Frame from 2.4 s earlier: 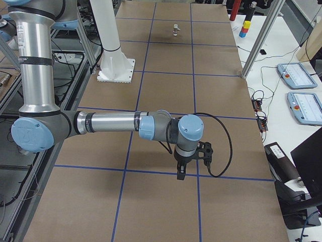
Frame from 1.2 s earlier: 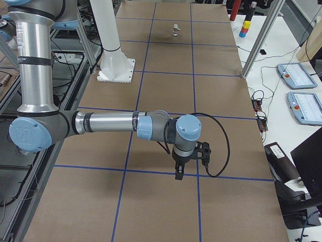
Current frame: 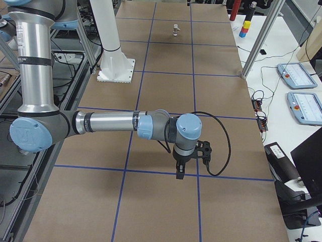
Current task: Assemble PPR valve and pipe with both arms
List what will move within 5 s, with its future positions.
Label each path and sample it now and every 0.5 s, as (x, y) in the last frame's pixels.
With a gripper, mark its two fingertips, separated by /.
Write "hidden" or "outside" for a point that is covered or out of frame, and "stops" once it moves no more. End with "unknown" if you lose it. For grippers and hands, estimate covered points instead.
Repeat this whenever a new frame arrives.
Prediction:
white PPR valve: (176, 30) (176, 30) (176, 30) (176, 30) (176, 30) (176, 30) (176, 30) (176, 30) (176, 30) (177, 30) (179, 37)
robot's left gripper: (189, 2)/(188, 7) (184, 9)/(184, 13) (180, 15)/(182, 19) (179, 18)/(180, 23) (176, 22)/(178, 27) (175, 23)/(177, 29) (174, 25)/(175, 31) (174, 27)/(175, 32) (174, 29)/(175, 32) (175, 29)/(176, 31) (179, 30)/(180, 33)

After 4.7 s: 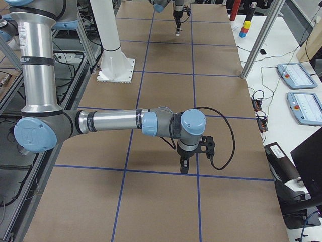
white PPR valve: (178, 30) (179, 42) (180, 53) (181, 62) (182, 64) (182, 67) (182, 68) stops
robot's left gripper: (176, 29)/(177, 32) (179, 33)/(179, 36) (176, 50)/(177, 53) (181, 62)/(182, 66) (182, 63)/(184, 67) (182, 65)/(183, 69) (181, 66)/(182, 70) (180, 66)/(182, 70) (179, 67)/(181, 71) (179, 66)/(180, 71) (179, 64)/(181, 72)

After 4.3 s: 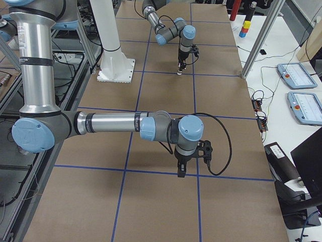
robot's left gripper: (179, 67)/(180, 71) (179, 64)/(181, 72) (181, 60)/(184, 67) (189, 41)/(190, 48) (193, 18)/(192, 24) (192, 15)/(191, 21) stops
robot's right gripper: (181, 155)/(180, 173) (181, 155)/(181, 174) (185, 153)/(184, 171) (190, 148)/(189, 165) (191, 136)/(194, 152) (190, 132)/(193, 146) (189, 139)/(194, 152) (186, 140)/(191, 153) (185, 142)/(190, 155) (185, 144)/(189, 156) (186, 146)/(189, 155)

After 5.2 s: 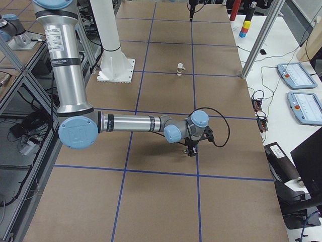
small metal pipe fitting: (187, 150) (187, 150) (187, 150) (187, 150) (188, 151) (192, 137) (198, 117) (204, 97) (200, 82) (194, 69) (188, 57)
robot's right gripper: (186, 146)/(189, 155) (186, 146)/(190, 155) (187, 147)/(189, 154) (186, 148)/(189, 155) (186, 149)/(188, 154) (191, 149)/(193, 154) (207, 132)/(208, 136) (208, 98)/(208, 102) (198, 75)/(197, 79) (191, 64)/(190, 67) (189, 55)/(188, 57)

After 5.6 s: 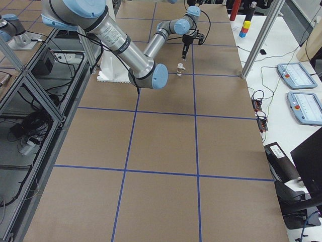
robot's right gripper: (185, 56)/(184, 59) (182, 58)/(181, 60) (181, 60)/(180, 62) (181, 61)/(180, 63) stops

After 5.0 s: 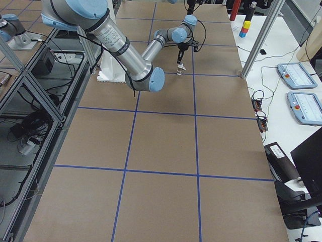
robot's left gripper: (191, 14)/(189, 20) (191, 14)/(189, 20) (191, 14)/(189, 20) (191, 14)/(189, 20) (192, 12)/(190, 17) (192, 2)/(189, 6) outside outside stops
robot's right gripper: (179, 61)/(178, 64) (179, 61)/(178, 64) (179, 61)/(178, 64) (180, 56)/(178, 64) (184, 51)/(181, 60) (193, 83)/(194, 94) (197, 128)/(201, 143) (191, 148)/(193, 165) (183, 163)/(184, 182) (184, 163)/(184, 182) (185, 161)/(185, 179)

